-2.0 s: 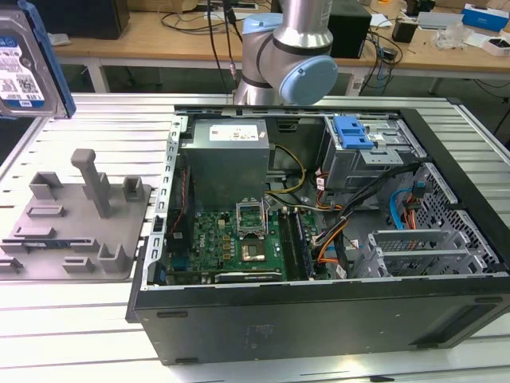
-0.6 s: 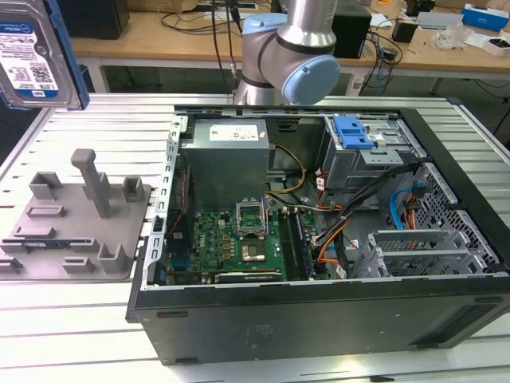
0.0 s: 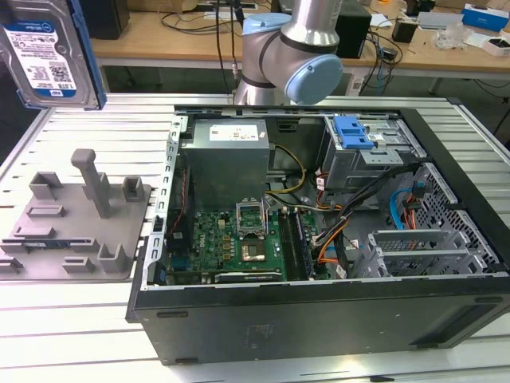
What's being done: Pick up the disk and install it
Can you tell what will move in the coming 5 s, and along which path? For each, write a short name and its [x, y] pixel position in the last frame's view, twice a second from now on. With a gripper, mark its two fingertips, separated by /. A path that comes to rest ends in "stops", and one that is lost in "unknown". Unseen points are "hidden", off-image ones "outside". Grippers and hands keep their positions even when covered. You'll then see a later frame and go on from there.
hard disk in blue caddy: [45, 50] [59, 53] [72, 58] [84, 65] [105, 70] [127, 76] [147, 81] [166, 86] [186, 92] [209, 98] [233, 105]
gripper: [16, 13]/[4, 21] [34, 14]/[22, 21] [45, 21]/[34, 30] [56, 26]/[45, 35] [79, 32]/[70, 41] [99, 37]/[91, 46] [120, 42]/[113, 52] [141, 48]/[134, 59] [163, 54]/[157, 65] [182, 60]/[178, 71] [207, 67]/[205, 79]

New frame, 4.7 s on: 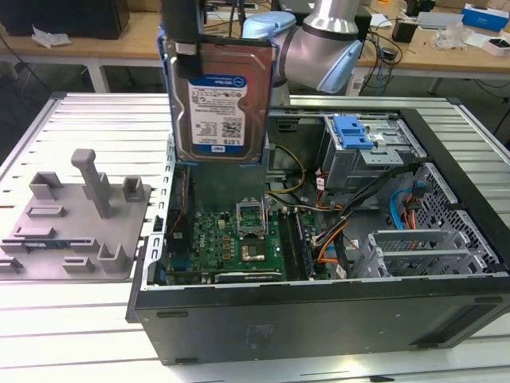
hard disk in blue caddy: [220, 101] [242, 108] [265, 113] [289, 118] [311, 123] [324, 125] [328, 127] stops
gripper: [193, 63]/[190, 75] [217, 70]/[215, 82] [243, 76]/[243, 88] [266, 80]/[267, 93] [287, 84]/[289, 97] [304, 88]/[307, 101] stops

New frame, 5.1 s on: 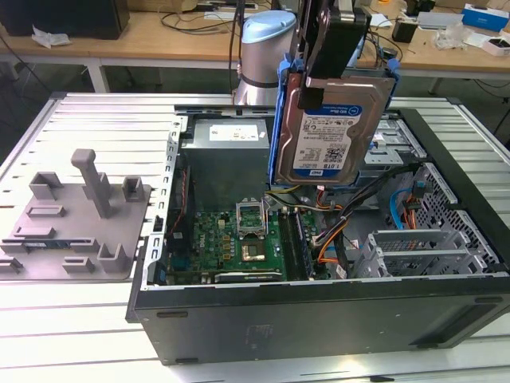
hard disk in blue caddy: [329, 128] [331, 132] [343, 140] [360, 152] [380, 157] [398, 161] [413, 166] [430, 169] [451, 172] [460, 174] [464, 175]
gripper: [304, 91]/[307, 105] [305, 93]/[309, 108] [316, 103]/[320, 119] [335, 113]/[341, 130] [354, 119]/[361, 137] [373, 123]/[381, 140] [385, 129]/[394, 147] [409, 131]/[420, 150] [432, 133]/[444, 152] [441, 136]/[454, 154] [442, 139]/[456, 158]

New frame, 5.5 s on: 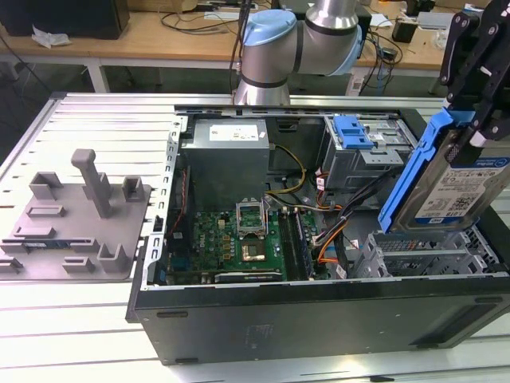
hard disk in blue caddy: [465, 176] [464, 178] [463, 180] [462, 182] [461, 184] [460, 187] [458, 190] [457, 193] [455, 197] [452, 202] [450, 206]
gripper: [442, 140]/[456, 158] [442, 141]/[456, 160] [441, 144]/[455, 163] [440, 146]/[454, 165] [439, 149]/[452, 168] [438, 150]/[451, 170] [437, 154]/[450, 173] [437, 158]/[449, 177] [435, 161]/[448, 181] [432, 166]/[444, 186] [429, 171]/[441, 191]

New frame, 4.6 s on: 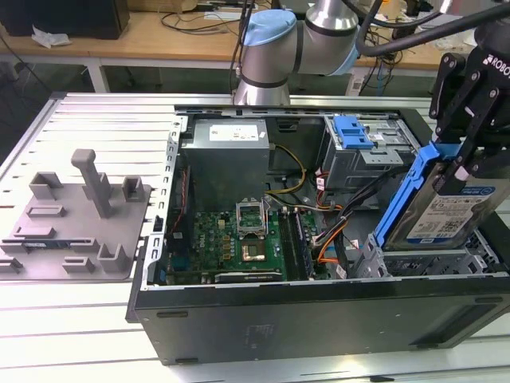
hard disk in blue caddy: [452, 203] [449, 207] [444, 214] [438, 223] [429, 235] [419, 247] [409, 259] [400, 271] stops
gripper: [431, 167]/[443, 187] [429, 172]/[440, 192] [425, 179]/[436, 198] [420, 189]/[431, 209] [418, 195]/[428, 214] [415, 188]/[432, 221] [414, 188]/[432, 221] [414, 188]/[432, 221] [414, 188]/[432, 221] [411, 181]/[428, 214] [405, 174]/[423, 202]

